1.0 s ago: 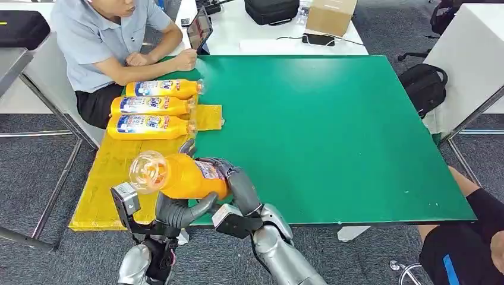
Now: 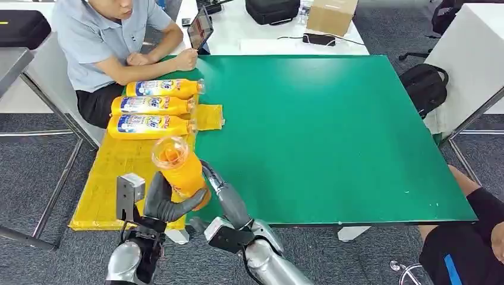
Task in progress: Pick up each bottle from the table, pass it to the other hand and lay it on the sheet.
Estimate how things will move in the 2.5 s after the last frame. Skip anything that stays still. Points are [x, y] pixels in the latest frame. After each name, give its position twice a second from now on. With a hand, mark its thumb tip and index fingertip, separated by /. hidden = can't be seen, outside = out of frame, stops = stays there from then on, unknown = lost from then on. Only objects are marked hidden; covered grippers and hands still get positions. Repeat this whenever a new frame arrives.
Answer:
orange juice bottle: [183, 172] [171, 173] [159, 173] [146, 173] [152, 179] [156, 183]
left robot hand: [206, 190]/[173, 156] [188, 189]/[167, 157] [170, 188]/[162, 158] [152, 187]/[156, 159] [163, 170]/[147, 134] [172, 157]/[139, 113]
right robot hand: [191, 220]/[200, 161] [191, 222]/[190, 164] [190, 224]/[181, 167] [189, 226]/[171, 170] stops
human hand of person in black: [500, 225]/[503, 231] [499, 224]/[496, 230] [498, 222]/[488, 229] [497, 220]/[480, 228] outside outside

